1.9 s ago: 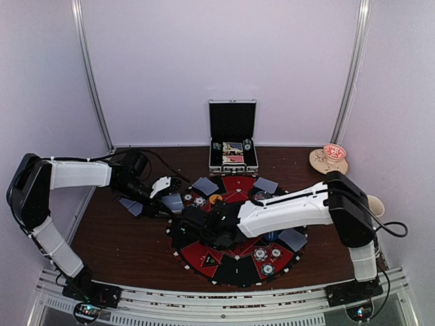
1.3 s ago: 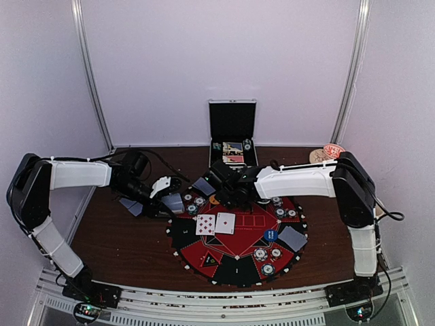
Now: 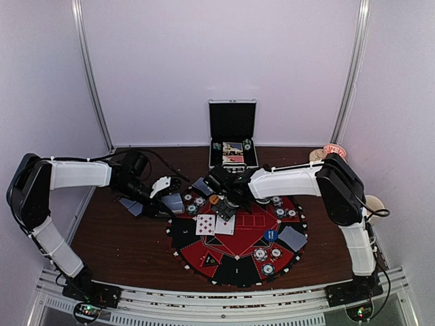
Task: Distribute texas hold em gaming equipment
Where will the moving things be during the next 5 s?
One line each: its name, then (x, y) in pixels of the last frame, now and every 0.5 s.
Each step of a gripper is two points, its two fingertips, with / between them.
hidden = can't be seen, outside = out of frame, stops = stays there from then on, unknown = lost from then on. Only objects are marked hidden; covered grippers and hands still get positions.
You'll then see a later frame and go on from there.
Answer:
hearts playing card: hidden hidden hidden hidden (178, 205) (179, 207) (179, 208) (194, 202) (220, 192) (236, 196) (236, 210)
robot's right gripper: (223, 210)/(240, 191) (221, 212)/(237, 193) (217, 200)/(239, 184) (191, 197)/(212, 193) (180, 207)/(198, 207) (176, 205)/(190, 206) (182, 209)/(191, 209) (187, 209)/(189, 209) (207, 201)/(207, 201) (250, 199)/(250, 199) (245, 215)/(245, 215)

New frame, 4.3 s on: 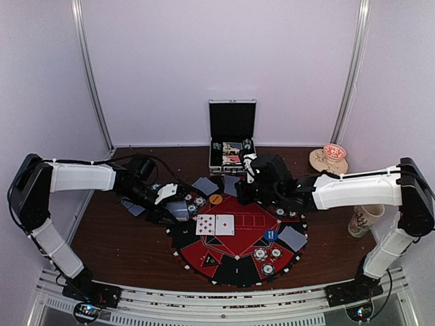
hearts playing card: (233, 186) (237, 205) (235, 216) (235, 221) (238, 223) (238, 225) hidden (239, 225) stops
robot's right gripper: (236, 187)/(236, 187) (250, 212)/(250, 212) (241, 220)/(241, 220) (236, 229)/(238, 226) (234, 233)/(239, 225) (237, 236)/(243, 227) (241, 228)/(255, 212) (254, 236)/(280, 221) (242, 236)/(267, 223) (194, 261)/(215, 241) (195, 268)/(214, 250)

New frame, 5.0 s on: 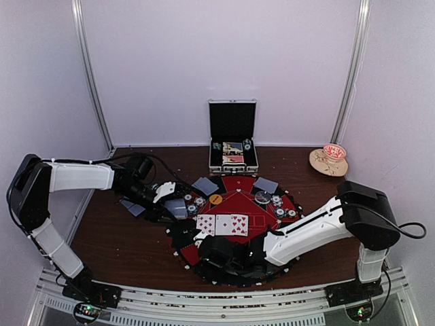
robot's right gripper: (195, 268)/(214, 250) (197, 265)/(213, 252) (202, 267)/(219, 252) (205, 263)/(218, 252) (201, 215)/(217, 209) (202, 206)/(217, 200) (201, 207)/(215, 201) (201, 211)/(214, 204) (200, 210)/(214, 203) (198, 211)/(218, 201) (212, 187)/(237, 181)

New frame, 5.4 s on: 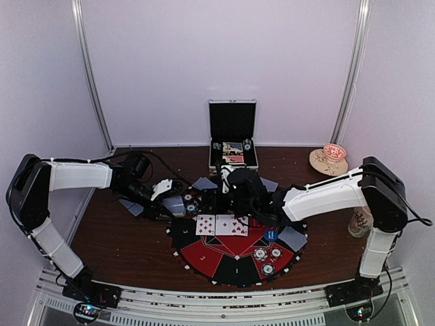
blue-backed playing card: hidden (175, 206) (176, 206) (176, 206) (177, 206) (179, 206) (200, 208) (228, 209) (249, 209) (254, 213) (253, 215)
robot's right gripper: (195, 196)/(218, 193) (176, 204)/(194, 204) (171, 206)/(185, 207) (176, 205)/(185, 205) (179, 202)/(190, 202) (183, 202)/(185, 201) (205, 202)/(205, 202) (248, 208)/(248, 208) (259, 209)/(259, 209) (261, 213)/(261, 213) (257, 215)/(260, 217)

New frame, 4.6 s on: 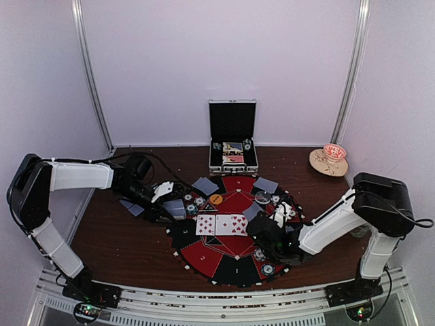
blue-backed playing card: (254, 213) (253, 215) (251, 218) (248, 221) stops
robot's right gripper: (260, 214)/(260, 214) (256, 215)/(259, 217) (254, 220)/(257, 222) (252, 223)/(256, 225) (254, 223)/(259, 225) (211, 201)/(230, 204) (178, 207)/(195, 207) (171, 207)/(187, 206) (178, 207)/(190, 206) (183, 207)/(185, 206) (187, 207)/(188, 207)

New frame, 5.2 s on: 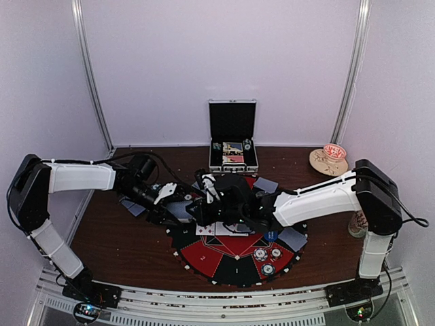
blue-backed playing card: (179, 209) (177, 210) (178, 210) (178, 211) (179, 211) (180, 210) (186, 210) (227, 208) (254, 210) (258, 214) (258, 217)
robot's right gripper: (188, 207)/(189, 207) (182, 203)/(189, 201) (186, 206)/(189, 205) (188, 207)/(188, 207) (187, 207)/(189, 206) (184, 208)/(187, 207) (190, 208)/(190, 208) (235, 209)/(235, 209) (262, 211)/(262, 211) (264, 215)/(264, 215) (260, 220)/(262, 221)

